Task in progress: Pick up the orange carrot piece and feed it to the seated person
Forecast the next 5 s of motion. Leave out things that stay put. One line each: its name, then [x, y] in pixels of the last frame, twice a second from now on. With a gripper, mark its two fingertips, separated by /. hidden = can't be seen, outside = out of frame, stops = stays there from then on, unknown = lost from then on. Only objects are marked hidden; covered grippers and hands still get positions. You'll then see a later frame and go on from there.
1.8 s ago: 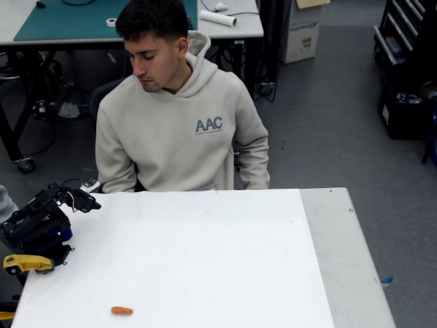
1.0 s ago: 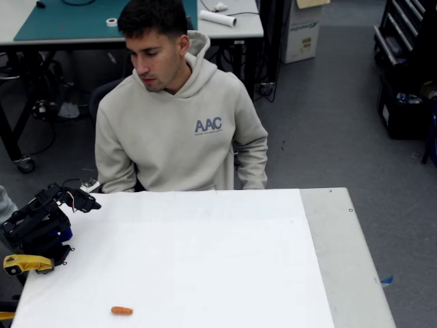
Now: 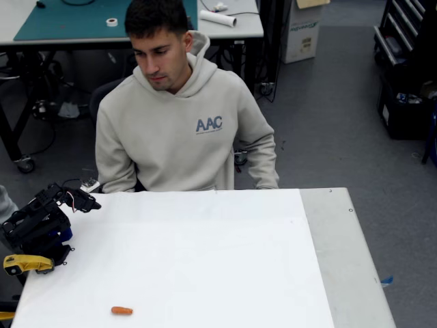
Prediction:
gripper: [101, 207]/[101, 207] [101, 207]/[101, 207] [101, 207]/[101, 207] [101, 208]/[101, 208] [106, 206]/[106, 206] [119, 212]/[119, 212] [133, 226]/[133, 226] [133, 256]/[133, 256] [131, 275]/[131, 275] [126, 287]/[126, 287] [127, 299]/[127, 299]

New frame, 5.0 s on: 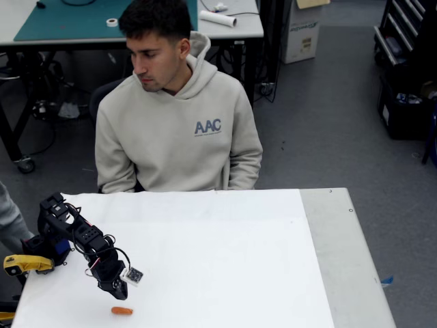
orange carrot piece: [122, 311] [122, 311] [122, 311] [122, 311] [122, 311] [122, 311] [122, 310] [126, 306] [138, 296] [163, 269] [177, 238]
gripper: [127, 299]/[127, 299] [121, 305]/[121, 305] [122, 307]/[119, 311] [123, 307]/[115, 318] [123, 309]/[116, 319] [123, 309]/[116, 319] [123, 309]/[120, 313] [123, 309]/[120, 313] [137, 297]/[135, 301] [164, 269]/[163, 272] [178, 240]/[179, 241]

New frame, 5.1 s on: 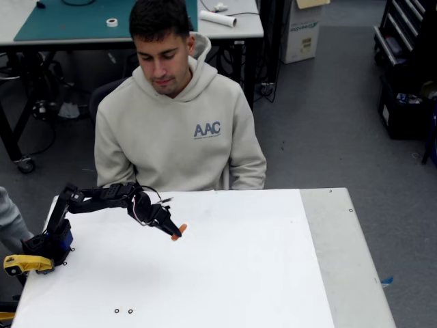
orange carrot piece: [179, 232] [177, 178] [172, 138] [168, 121] [168, 109] [168, 104] [166, 103] [165, 102] [163, 100] [163, 97] [163, 96]
gripper: [180, 234]/[182, 234] [185, 179]/[187, 177] [171, 135]/[172, 133] [171, 124]/[172, 121] [176, 109]/[176, 107] [166, 96]/[165, 94] [163, 95]/[162, 93] [169, 102]/[168, 99] [167, 101]/[167, 98] [176, 107]/[174, 101] [183, 114]/[182, 114]

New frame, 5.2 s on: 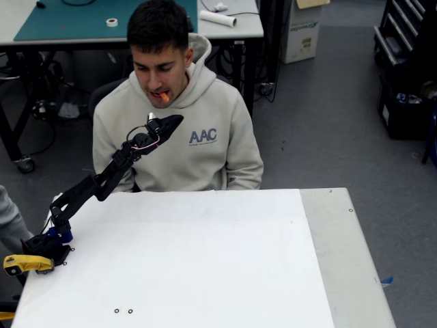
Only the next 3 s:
gripper: [184, 116]/[184, 115] [191, 130]/[191, 130] [167, 154]/[167, 154] [138, 168]/[138, 168] [117, 172]/[117, 172] [113, 193]/[114, 193] [102, 211]/[102, 211]

